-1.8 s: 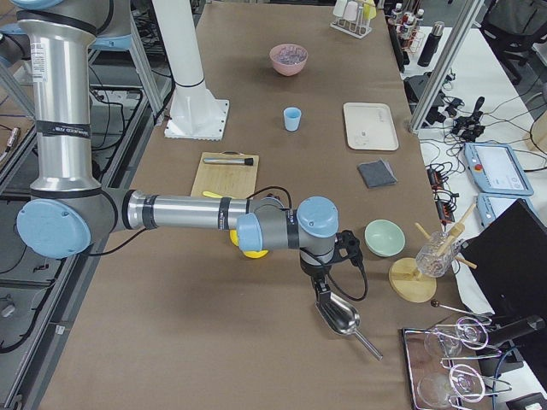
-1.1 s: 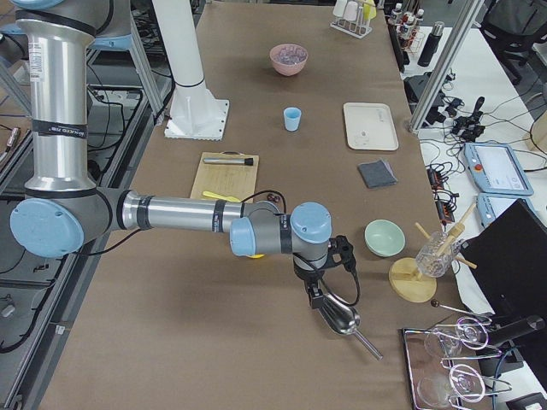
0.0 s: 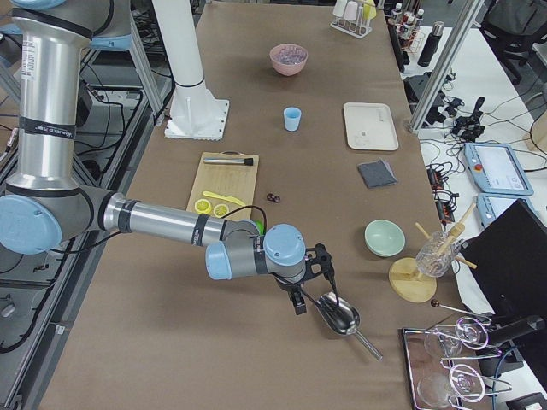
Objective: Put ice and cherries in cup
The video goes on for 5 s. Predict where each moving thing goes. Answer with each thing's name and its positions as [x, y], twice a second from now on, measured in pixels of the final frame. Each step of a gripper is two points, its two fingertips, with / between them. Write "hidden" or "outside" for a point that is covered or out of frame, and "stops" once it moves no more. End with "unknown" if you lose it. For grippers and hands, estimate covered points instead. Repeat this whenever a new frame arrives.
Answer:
robot's left gripper: outside/[299, 4] [303, 1]/[298, 8] [303, 2]/[299, 9] [307, 8]/[301, 15] [304, 22]/[295, 28] [298, 41]/[288, 46] [295, 49]/[287, 52] [292, 54]/[285, 57] [290, 55]/[284, 58] stops
robot's right gripper: [289, 277]/[299, 306] [289, 272]/[298, 301] [290, 269]/[300, 298] [289, 268]/[300, 296] [289, 267]/[300, 295] [289, 266]/[300, 294] [287, 267]/[298, 295] stops

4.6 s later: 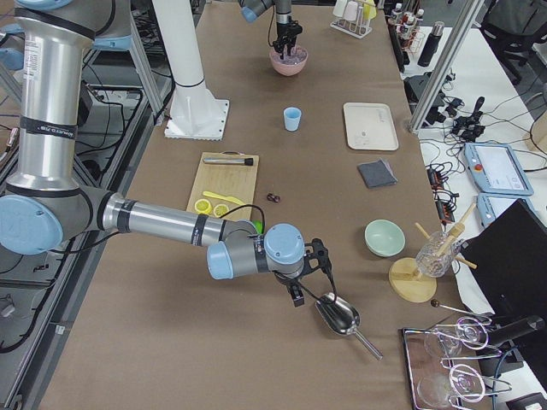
clear ice cube: [286, 56] [287, 55] [289, 54] [290, 53] [291, 72] [292, 91] hidden hidden hidden hidden hidden
robot's left gripper: [287, 57]/[281, 60] [287, 58]/[282, 60] [287, 56]/[283, 58] [290, 54]/[286, 55] [293, 72]/[289, 73] [295, 90]/[291, 93] [296, 103]/[293, 106] [299, 105]/[295, 108] [300, 102]/[293, 107] [303, 85]/[294, 92] [308, 59]/[298, 65]

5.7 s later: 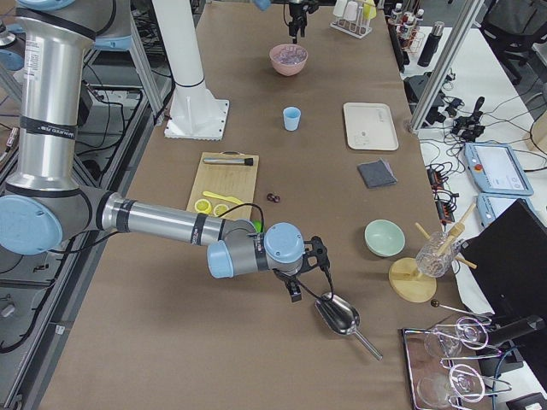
robot's left gripper: [301, 38]/[294, 44] [300, 37]/[293, 44] [300, 41]/[293, 48] [297, 48]/[291, 55] [297, 53]/[292, 59] [298, 54]/[293, 62] [298, 55]/[294, 63] [298, 56]/[295, 64] [297, 58]/[294, 65] stops

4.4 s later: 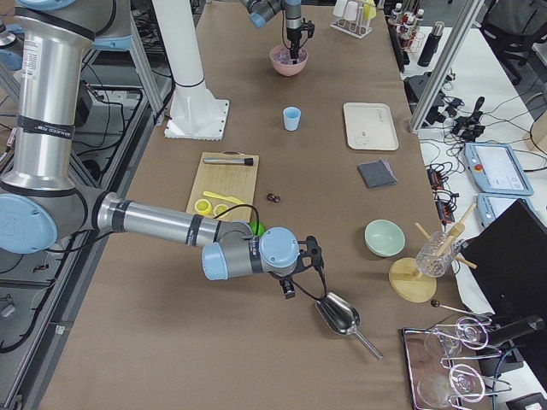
clear ice cube: [295, 61] [297, 58] [298, 56] [300, 54] [295, 71] [290, 89] [285, 106] hidden hidden hidden hidden
robot's left gripper: [295, 59]/[293, 65] [294, 61]/[293, 63] [294, 56]/[294, 58] [299, 54]/[299, 56] [298, 72]/[298, 73] [291, 92]/[290, 94] [285, 107]/[285, 109] [291, 105]/[290, 109] [295, 94]/[293, 99] [289, 67]/[287, 72] [288, 55]/[289, 61]
robot's right gripper: [279, 259]/[288, 288] [279, 258]/[288, 287] [280, 256]/[288, 285] [280, 256]/[289, 284] [280, 256]/[289, 284] [279, 256]/[287, 285] [275, 254]/[283, 282] [279, 244]/[287, 273] [281, 241]/[288, 269] [283, 231]/[292, 259] [285, 223]/[295, 250]

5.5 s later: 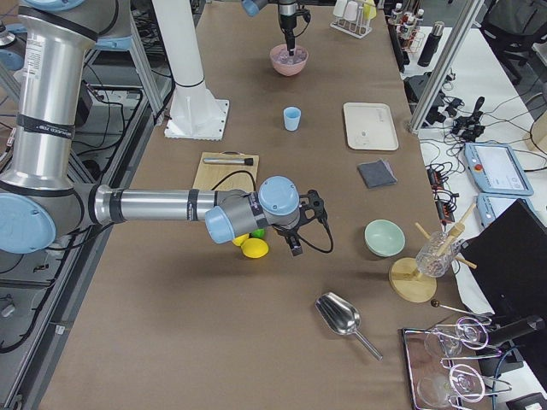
clear ice cube: [291, 61] [291, 61] [291, 61] [291, 61] [291, 61] [291, 61] [289, 61] [287, 62] [288, 66] [290, 77] [293, 98]
robot's left gripper: [288, 52]/[290, 56] [288, 54]/[291, 59] [289, 57]/[292, 62] [290, 59]/[293, 64] [289, 60]/[292, 65] [286, 62]/[288, 67] [285, 63]/[286, 65] [285, 61]/[286, 63] [285, 60]/[286, 61] [287, 79]/[289, 80] [290, 101]/[292, 103]
robot's right gripper: [284, 221]/[295, 247] [285, 215]/[296, 241] [286, 211]/[298, 237] [287, 211]/[298, 237] [286, 212]/[298, 237] [285, 213]/[296, 238] [280, 216]/[290, 242] [280, 216]/[290, 242] [297, 197]/[307, 223] [310, 167]/[318, 191] [307, 162]/[314, 184]

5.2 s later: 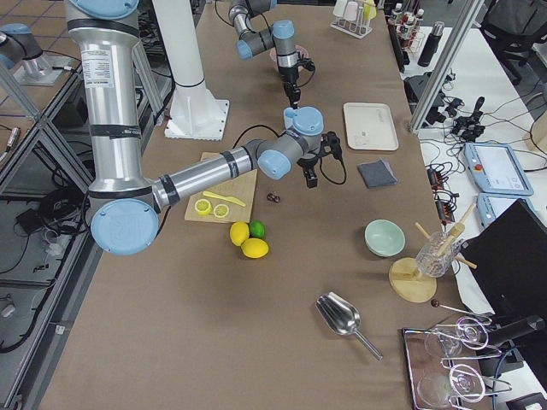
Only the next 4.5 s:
dark red cherries: [273, 197] [273, 197] [273, 197] [273, 197] [273, 197] [275, 190] [278, 183] [289, 142] [296, 113] [297, 97]
robot's left gripper: [292, 108]/[294, 110] [297, 105]/[301, 110] [300, 100]/[306, 106] [301, 99]/[307, 105] [302, 98]/[308, 104] [310, 83]/[315, 89] [308, 56]/[309, 63] [306, 41]/[305, 49] [303, 31]/[301, 39] [302, 24]/[300, 31]
robot's right gripper: [302, 163]/[309, 185] [291, 173]/[298, 192] [279, 184]/[284, 201] [276, 190]/[280, 201] [275, 195]/[276, 200] [275, 196]/[275, 196] [280, 184]/[280, 184] [294, 143]/[294, 143] [301, 105]/[301, 105] [300, 94]/[301, 94]

